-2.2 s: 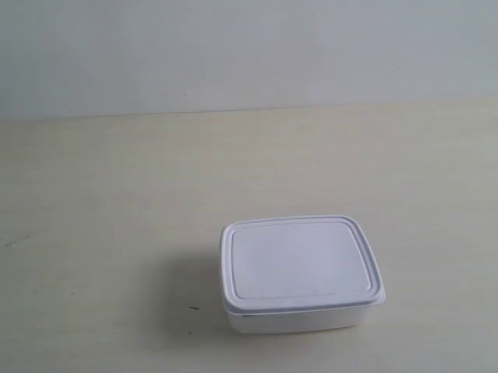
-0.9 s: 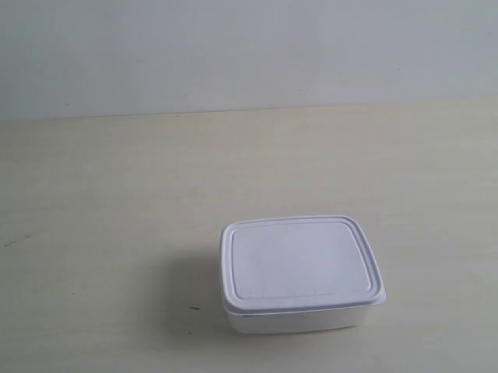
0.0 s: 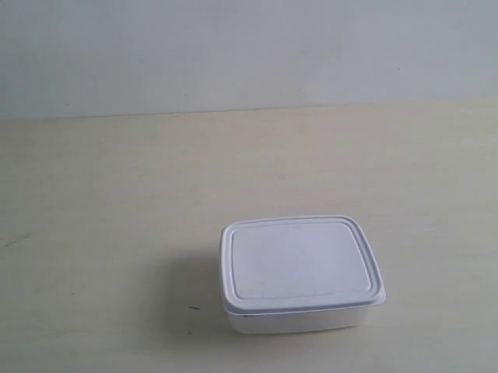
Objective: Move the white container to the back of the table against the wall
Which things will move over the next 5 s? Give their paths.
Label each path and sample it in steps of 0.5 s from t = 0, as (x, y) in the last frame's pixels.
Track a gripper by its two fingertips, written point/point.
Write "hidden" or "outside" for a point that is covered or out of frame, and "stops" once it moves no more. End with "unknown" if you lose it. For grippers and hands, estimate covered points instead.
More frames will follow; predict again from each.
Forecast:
white lidded container: (300, 274) (300, 274) (300, 274) (300, 274) (300, 274) (300, 274) (300, 274) (300, 273) (300, 265) (300, 256) (299, 246)
robot's left gripper: outside outside outside outside (64, 229)/(64, 230) (182, 361)/(182, 362) (220, 360)/(220, 361) (266, 348)/(267, 348) (271, 318)/(271, 318) (256, 305)/(257, 305) (262, 289)/(263, 290)
robot's right gripper: outside outside outside outside (400, 220)/(401, 219) (380, 319)/(382, 317) (366, 332)/(368, 331) (348, 336)/(350, 335) (343, 329)/(344, 328) (337, 314)/(338, 313) (342, 299)/(344, 298)

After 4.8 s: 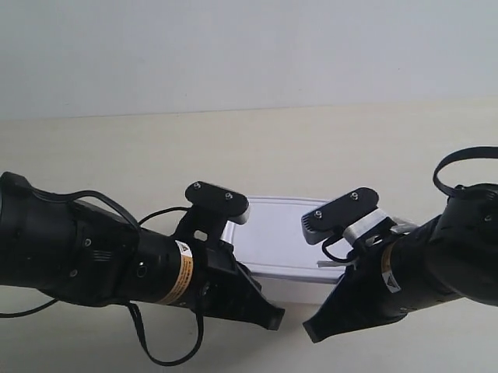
white lidded container: (300, 250) (299, 240) (299, 224) (296, 211) (297, 203) (296, 192) (295, 181) (294, 170) (293, 161) (294, 154) (295, 145)
robot's left gripper: (260, 295)/(260, 295) (262, 288)/(262, 289) (258, 271)/(258, 271) (254, 254)/(255, 254) (261, 236)/(261, 237) (259, 232)/(260, 232) (258, 219)/(259, 220) (265, 202)/(265, 202) (253, 201)/(253, 201) (265, 190)/(265, 190) (265, 180)/(265, 180)
robot's right gripper: (341, 305)/(342, 304) (333, 292)/(335, 291) (349, 271)/(350, 270) (336, 246)/(337, 245) (337, 243)/(338, 242) (329, 228)/(330, 227) (344, 217)/(345, 216) (328, 198)/(329, 198) (316, 193)/(317, 192) (320, 182)/(321, 181) (314, 172)/(315, 172)

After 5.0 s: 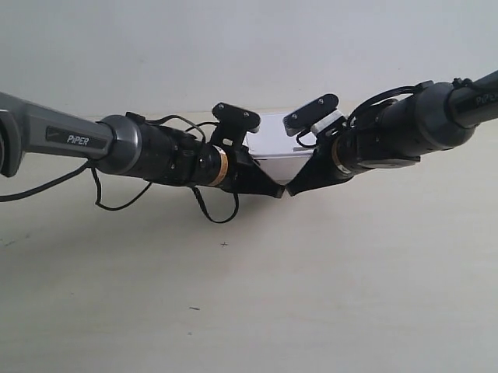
white lidded container: (295, 145) (294, 139) (293, 134) (292, 130) (292, 126) (292, 121) (292, 117) (291, 115) stops
robot's left gripper: (265, 180)/(265, 180) (269, 168)/(270, 168) (262, 160)/(263, 160) (251, 152)/(251, 152) (258, 150)/(258, 150) (263, 145)/(263, 145) (265, 146)/(265, 146) (238, 146)/(239, 146) (201, 183)/(202, 183) (191, 227)/(192, 227) (160, 239)/(160, 239)
robot's right gripper: (314, 172)/(315, 172) (313, 166)/(314, 166) (309, 163)/(310, 162) (305, 158)/(306, 158) (303, 154)/(304, 154) (301, 150)/(302, 149) (299, 147)/(300, 146) (288, 139)/(289, 139) (281, 138)/(282, 137) (282, 134)/(282, 134) (285, 137)/(286, 137)

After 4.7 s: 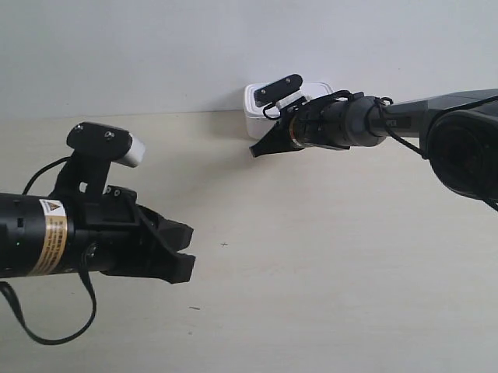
robot's left gripper: (191, 237)/(191, 237) (157, 235)/(158, 235) (129, 269)/(129, 270) (72, 292)/(72, 293) (42, 328)/(42, 328) (28, 318)/(28, 319) (16, 302)/(17, 302) (18, 307)/(18, 308) (10, 295)/(10, 296) (10, 295)/(10, 296) (7, 291)/(7, 292)
robot's right gripper: (282, 134)/(283, 134) (285, 145)/(285, 145) (284, 134)/(285, 133) (301, 118)/(302, 118) (400, 69)/(402, 69) outside outside outside outside outside outside

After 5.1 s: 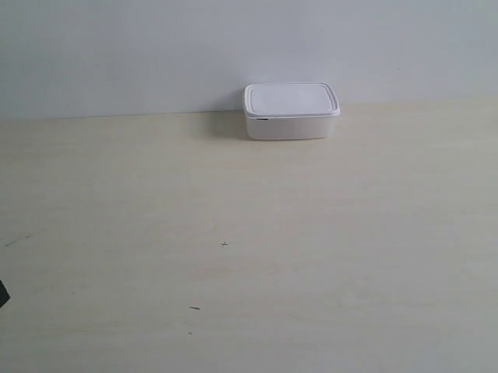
robot's left gripper: (4, 288)/(4, 288) outside outside outside outside stops

